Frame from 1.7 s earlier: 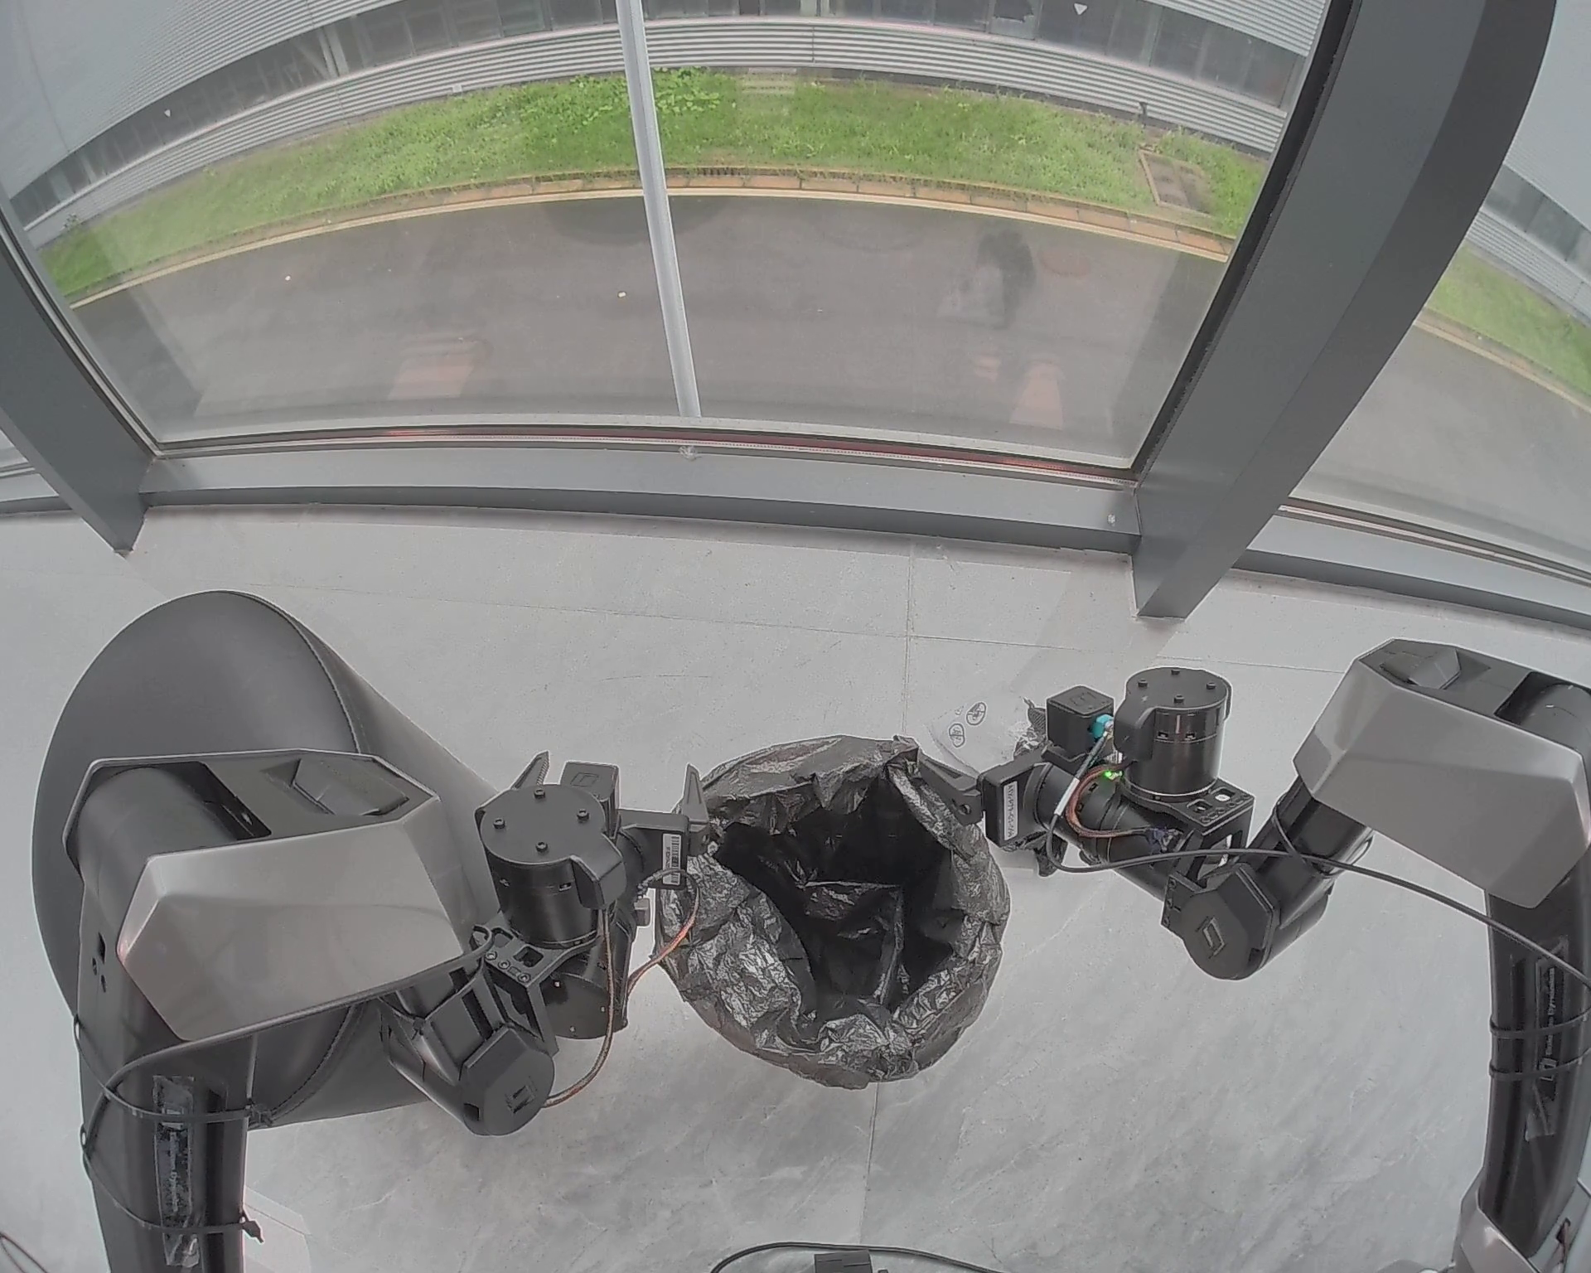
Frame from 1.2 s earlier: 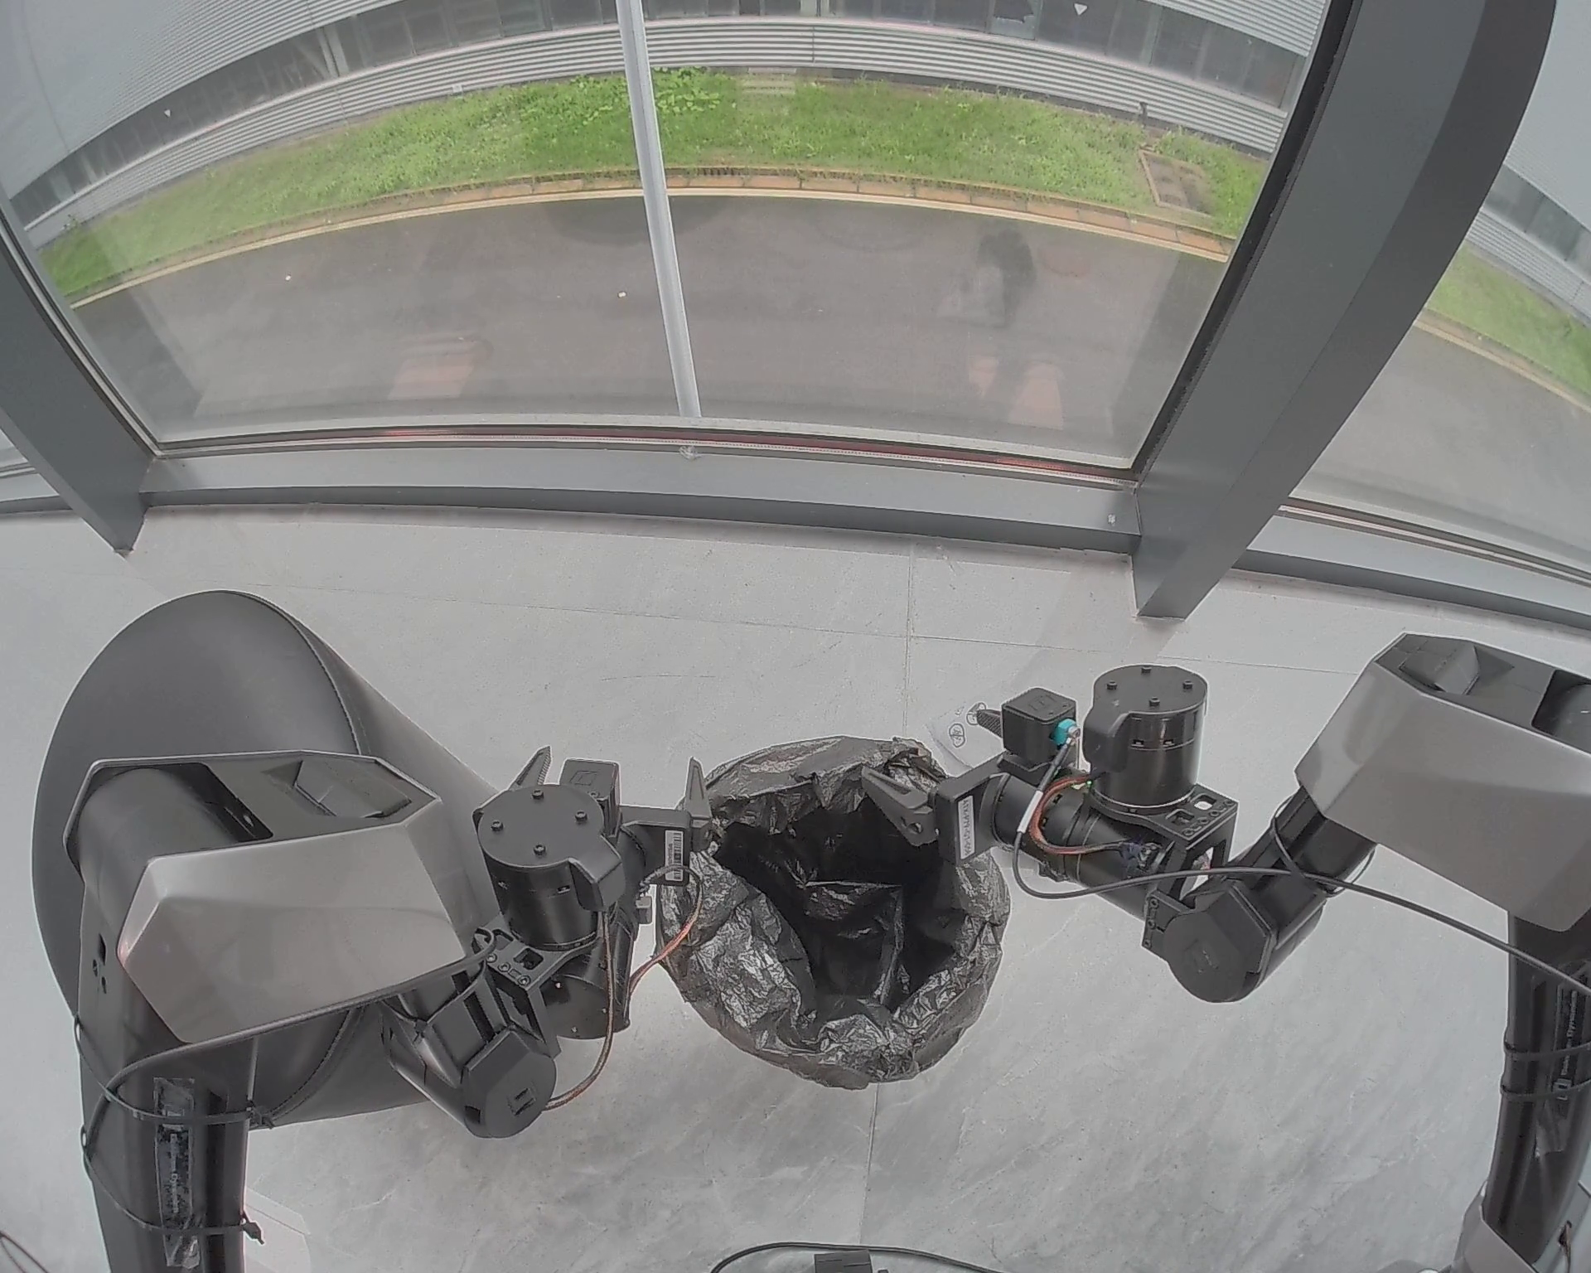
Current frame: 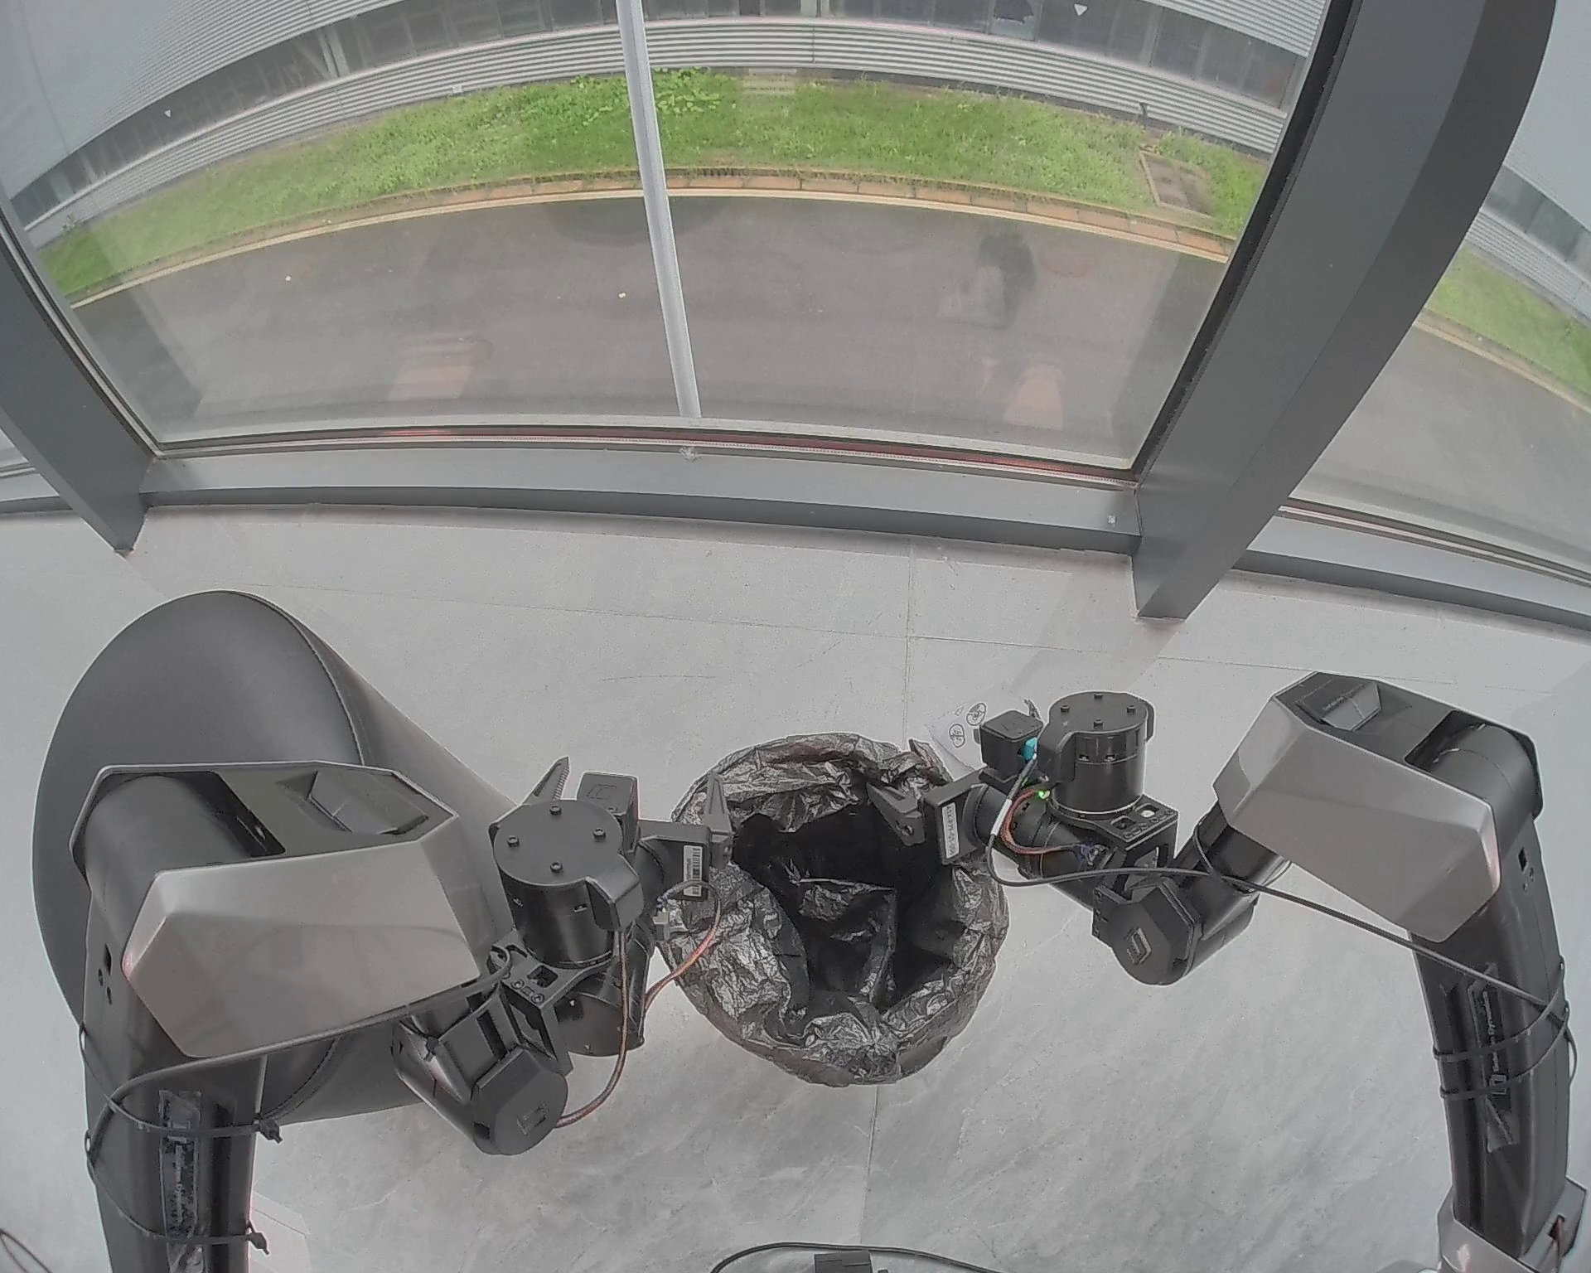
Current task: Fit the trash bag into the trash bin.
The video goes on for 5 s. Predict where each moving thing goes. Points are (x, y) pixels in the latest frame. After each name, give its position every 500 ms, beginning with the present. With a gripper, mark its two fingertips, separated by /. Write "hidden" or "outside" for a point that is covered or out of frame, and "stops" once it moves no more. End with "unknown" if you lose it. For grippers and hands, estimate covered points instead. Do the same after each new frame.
robot's left gripper: (576, 776)/(712, 792) (641, 795)/(783, 823) (647, 775)/(780, 805) (638, 776)/(763, 803) (640, 786)/(766, 810) (594, 867)/(728, 898) (594, 896)/(727, 929) (610, 911)/(735, 944) (615, 893)/(742, 924) (544, 818)/(678, 819) (531, 811)/(664, 818)
robot's right gripper: (878, 789)/(977, 744) (916, 788)/(1022, 740) (961, 719)/(1069, 687) (986, 715)/(1091, 688) (991, 728)/(1094, 702) (994, 740)/(1097, 713) (996, 751)/(1098, 724) (995, 759)/(1097, 732) (993, 768)/(1095, 741) (1034, 755)/(1132, 738) (1051, 744)/(1144, 738)

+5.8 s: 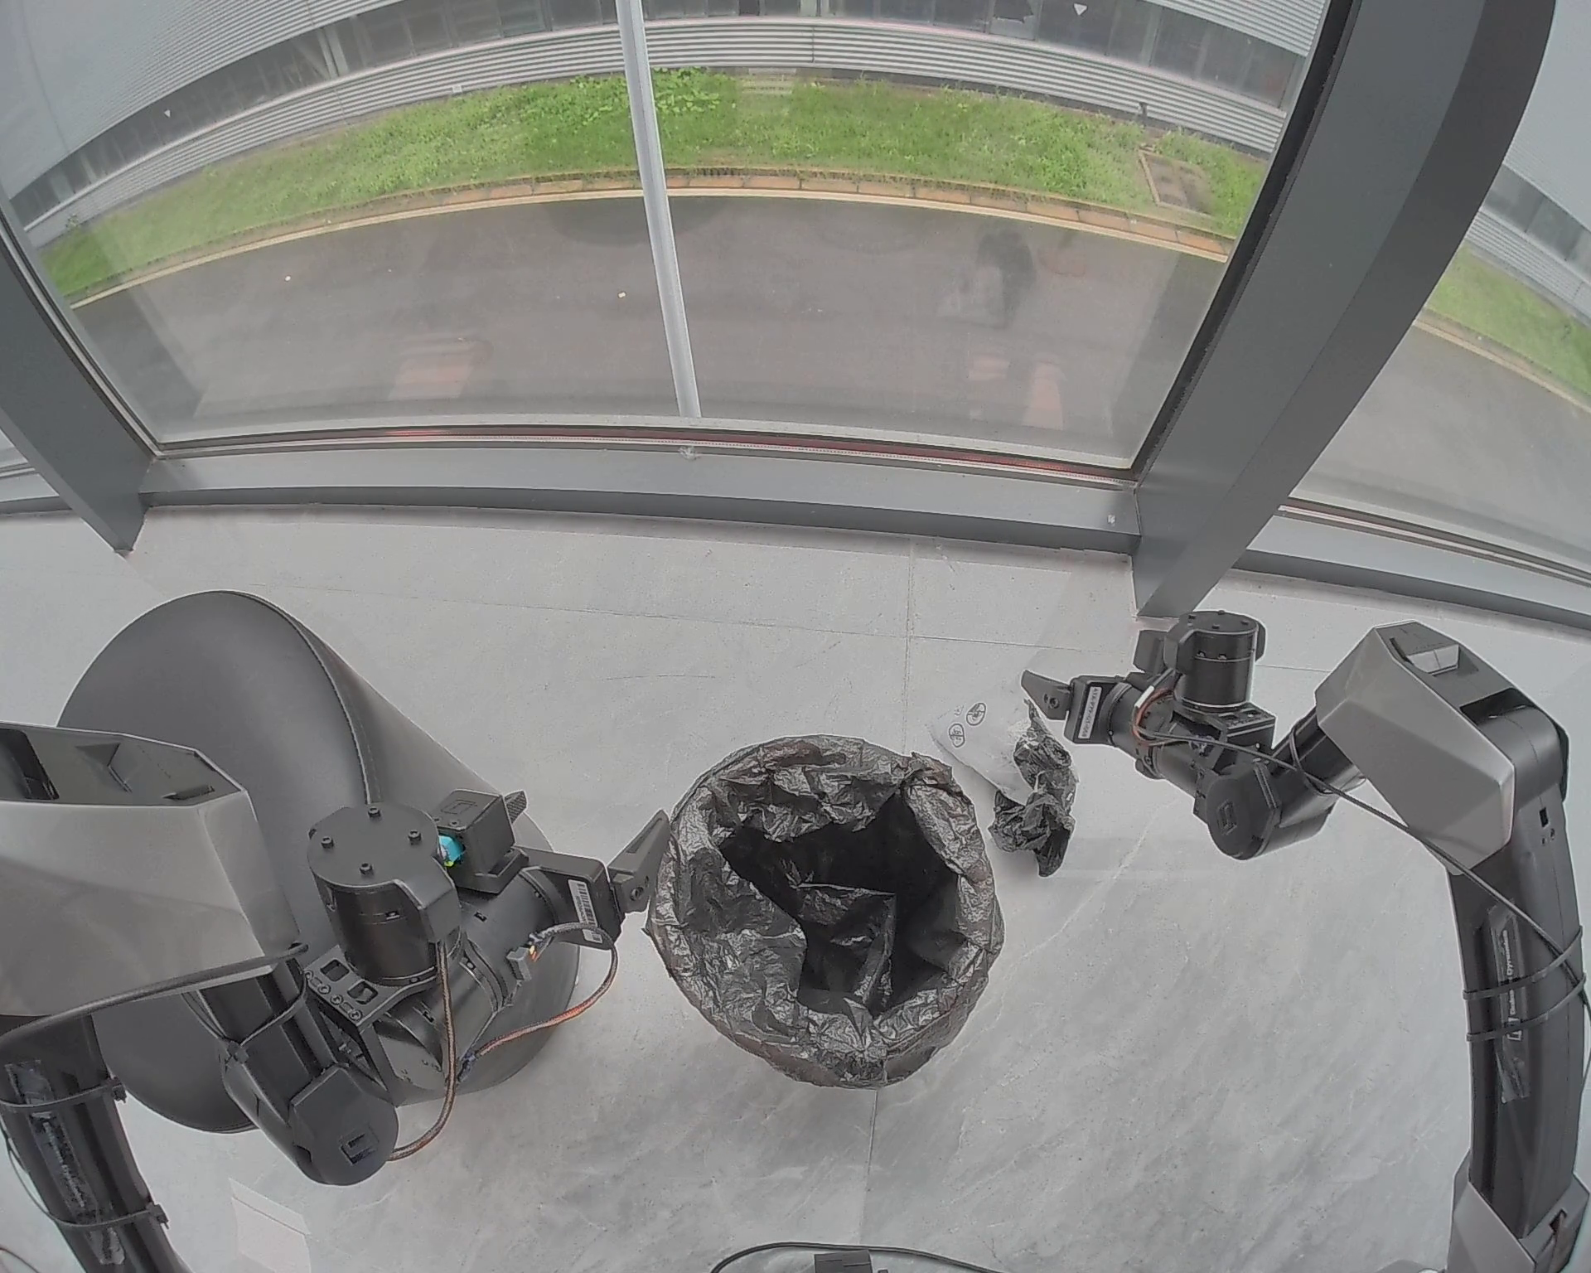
white printed plastic pouch: (992, 746) (992, 746) (992, 746) (992, 746) (992, 746) (992, 746) (998, 745) (1018, 714) (1037, 593) (987, 529) (840, 676)
crumpled black plastic: (1037, 798) (1037, 798) (1037, 798) (1037, 798) (1037, 798) (1037, 800) (1041, 802) (1057, 775) (1084, 674) (1071, 638) (955, 808)
robot's left gripper: (526, 811)/(656, 829) (529, 812)/(660, 831) (535, 822)/(666, 843) (536, 826)/(667, 847) (536, 828)/(666, 849) (541, 836)/(671, 857) (543, 838)/(672, 860) (540, 838)/(670, 859) (514, 805)/(649, 822) (450, 732)/(589, 738) (411, 696)/(551, 698)
robot's right gripper: (1030, 679)/(1114, 684) (1001, 657)/(1086, 663) (991, 664)/(1076, 669) (988, 680)/(1073, 684) (986, 705)/(1069, 709) (984, 732)/(1067, 735) (1023, 739)/(1033, 739) (1040, 720)/(1046, 720) (1071, 587)/(1078, 588) (1030, 521)/(1039, 520) (891, 672)/(902, 669)

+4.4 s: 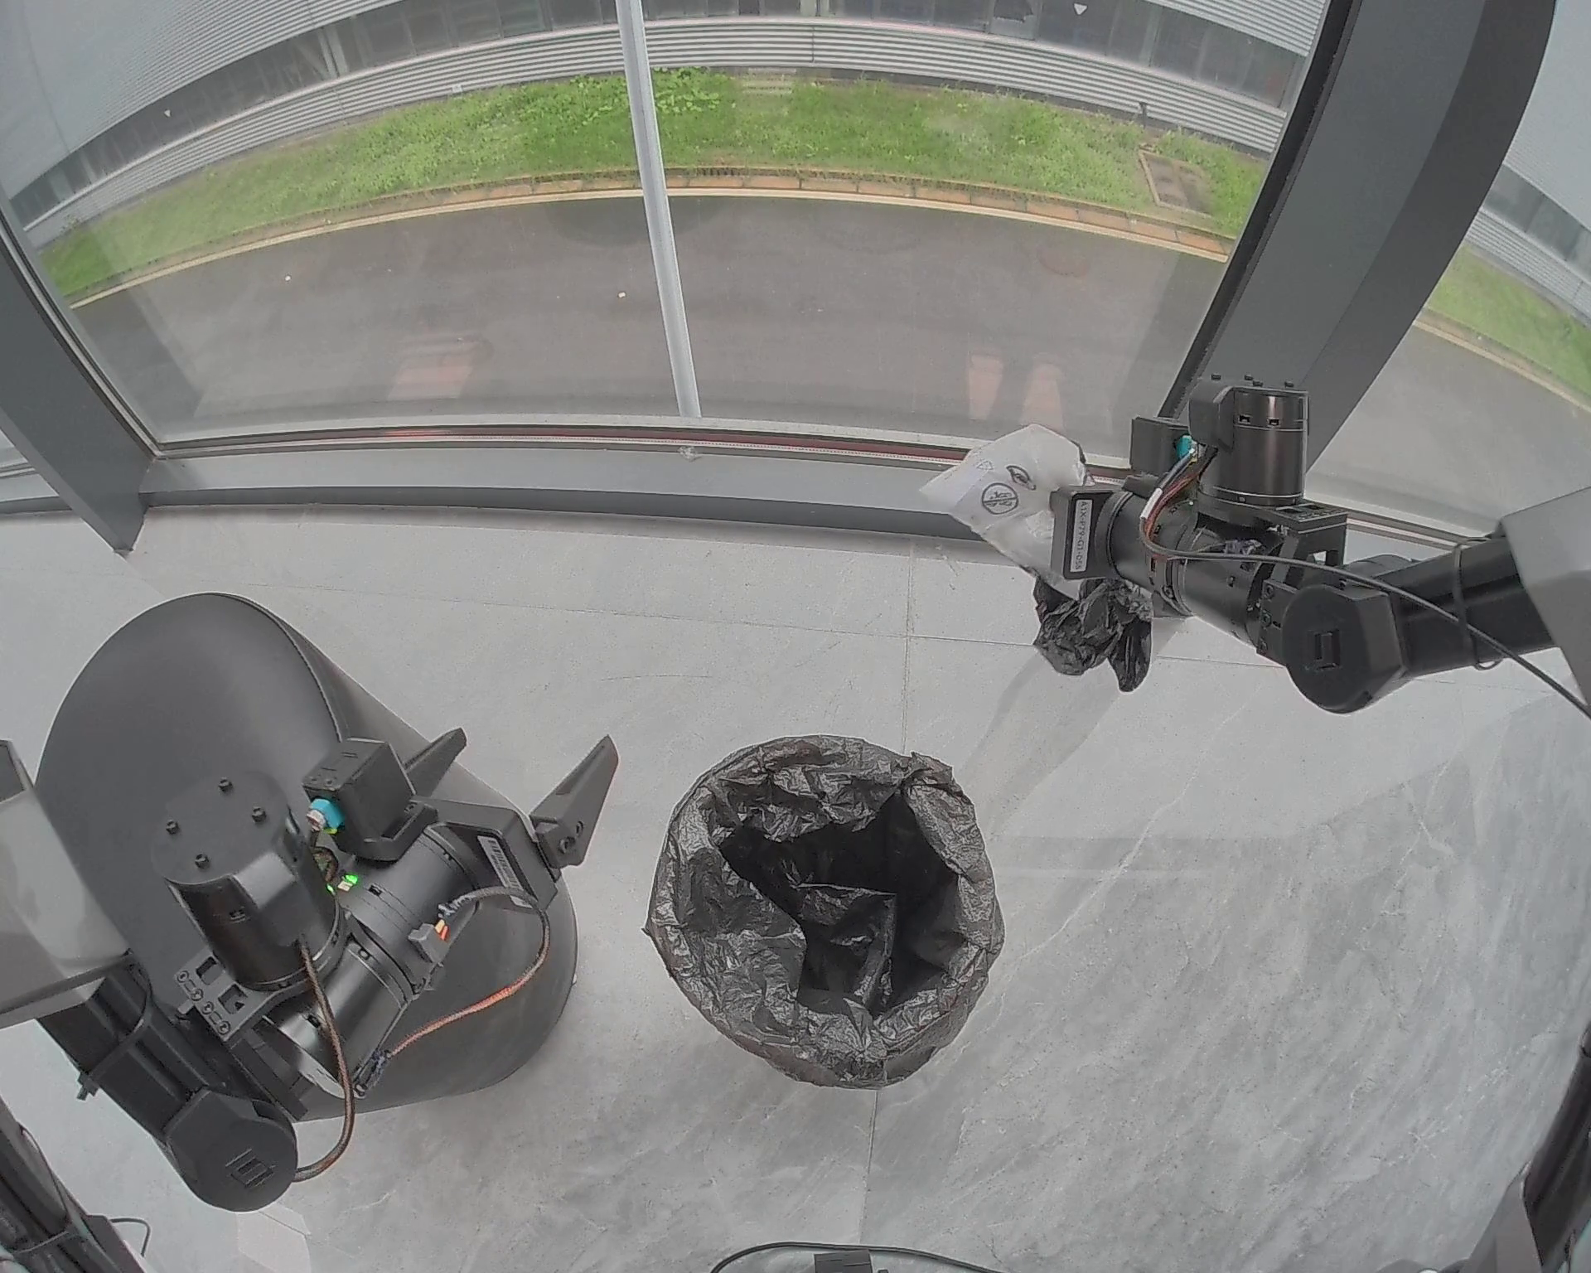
white printed plastic pouch: (1017, 500) (870, 647) (773, 780) (754, 831) (771, 845) (793, 854) (815, 863) (814, 868) stops
crumpled black plastic: (1094, 604) (978, 774) (891, 902) (865, 941) (867, 945) (872, 945) stops
robot's left gripper: (465, 749)/(603, 757) (413, 697)/(553, 699) (399, 682)/(538, 682) (344, 635)/(484, 633) (302, 595)/(433, 595) (293, 590)/(421, 589) (293, 592)/(421, 591) (295, 595)/(424, 595) stops
robot's right gripper: (1057, 505)/(1066, 505) (913, 645)/(924, 643) (812, 785)/(823, 781) (800, 836)/(810, 832) (832, 849)/(842, 845) (833, 860)/(846, 855) (772, 871)/(895, 829) (752, 879)/(873, 837) (740, 900)/(849, 855) (750, 920)/(854, 876) (746, 881)/(857, 839)

